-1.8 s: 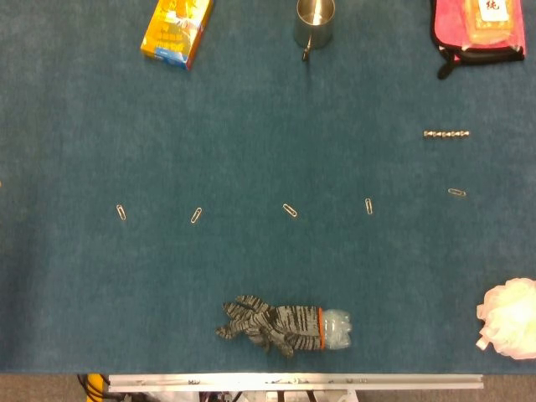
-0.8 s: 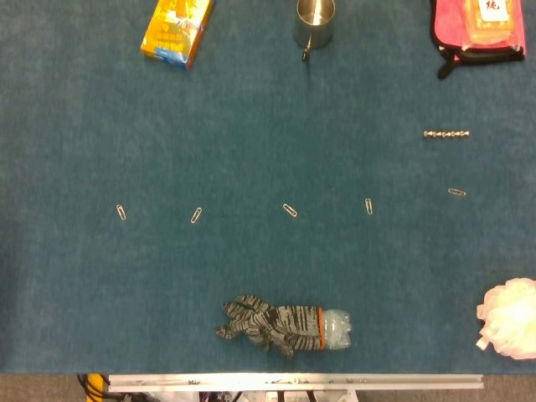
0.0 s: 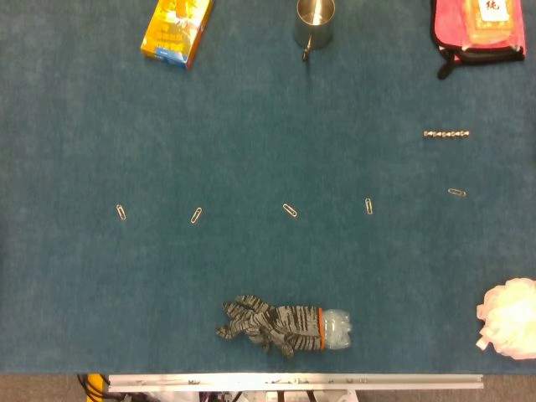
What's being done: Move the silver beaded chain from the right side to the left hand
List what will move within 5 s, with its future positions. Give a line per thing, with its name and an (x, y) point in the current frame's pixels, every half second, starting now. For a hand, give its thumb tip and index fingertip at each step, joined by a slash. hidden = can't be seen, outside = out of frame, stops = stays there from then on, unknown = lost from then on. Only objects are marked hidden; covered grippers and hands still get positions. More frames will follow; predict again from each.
silver beaded chain: (446, 134) (446, 134) (446, 134) (446, 134) (446, 134) (446, 134) (446, 134) (447, 135) (453, 141) (483, 161) (500, 190)
right robot hand: outside (514, 135)/(509, 112) (490, 140)/(482, 113) (475, 144)/(467, 118) (466, 144)/(461, 125) (462, 142)/(459, 127) (460, 140)/(458, 128) (460, 139)/(458, 130) (469, 144)/(467, 135) (496, 165)/(494, 157) (513, 194)/(512, 186)

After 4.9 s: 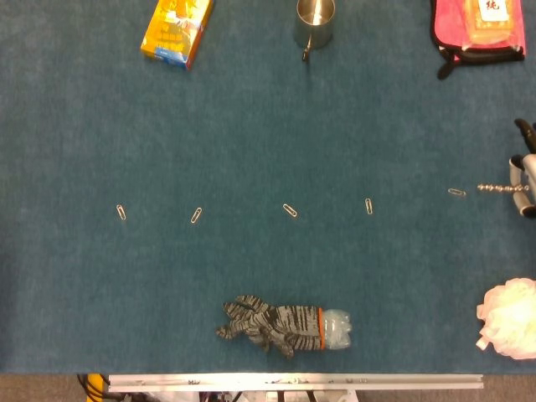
silver beaded chain: (503, 188) (486, 197) (457, 174) (398, 147) (339, 135) (284, 135) (243, 143) (239, 145) (259, 153) stops
metal paper clip: (456, 193) (460, 191) (430, 169) (371, 145) (313, 135) (259, 137) (219, 146) (216, 145) (239, 147) stops
right robot hand: (517, 193)/(515, 184) (499, 201)/(497, 193) (471, 178)/(469, 170) (412, 150)/(410, 142) (353, 137)/(350, 128) (297, 135)/(293, 127) (258, 141)/(253, 134) (251, 146)/(235, 125) (297, 153)/(254, 91) (395, 155)/(364, 76) (496, 161)/(483, 70)

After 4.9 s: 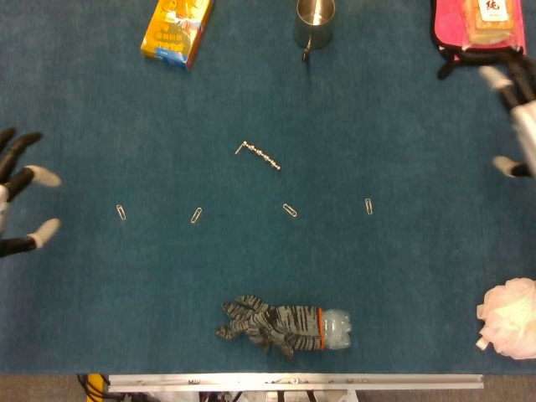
left robot hand: (57, 222)/(59, 183) (136, 211)/(150, 172) (191, 195)/(213, 156) (221, 191)/(249, 152) (234, 183)/(264, 148) (249, 181)/(276, 156) (267, 175)/(288, 156) (270, 172)/(288, 155) (261, 169)/(276, 154) (261, 171)/(274, 157) (260, 171)/(272, 159)

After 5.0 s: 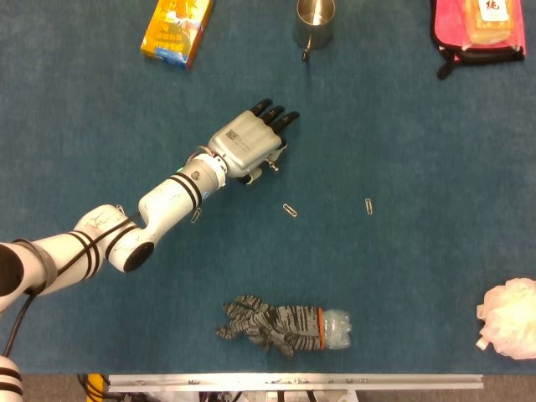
silver beaded chain: (261, 155) (260, 156) (260, 156) (260, 156) (260, 156) (259, 157) (257, 159) (254, 161) (253, 162) (248, 165) (242, 169)
left robot hand: (260, 171)/(271, 159) (259, 174)/(271, 159) (261, 174)/(272, 160) (261, 174)/(272, 161) (262, 175)/(273, 162) (263, 175)/(272, 163) (265, 173)/(271, 165) (263, 173)/(268, 167) (261, 174)/(266, 168) (257, 177)/(261, 170) (252, 179)/(256, 173)

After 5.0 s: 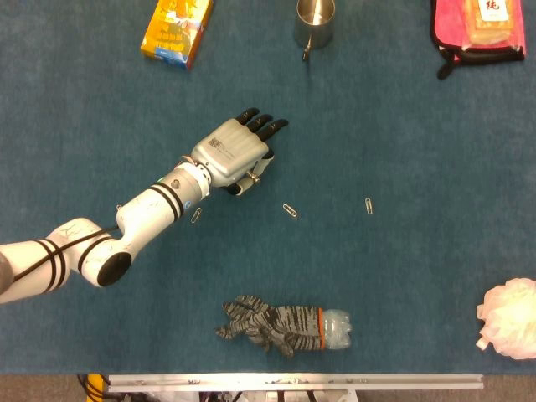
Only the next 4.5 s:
silver beaded chain: (242, 169) (240, 170) (230, 173) (213, 181) (195, 194) (185, 205) (181, 208) (160, 190) (124, 164) (127, 156)
metal paper clip: (196, 215) (196, 215) (196, 215) (196, 215) (196, 215) hidden hidden hidden hidden (105, 157)
left robot hand: (252, 179)/(256, 173) (249, 182)/(253, 175) (240, 184)/(245, 178) (223, 193)/(228, 185) (205, 205)/(210, 197) (196, 217)/(200, 209) (192, 220)/(197, 212) (171, 201)/(176, 193) (127, 178)/(132, 158) (85, 173)/(94, 97)

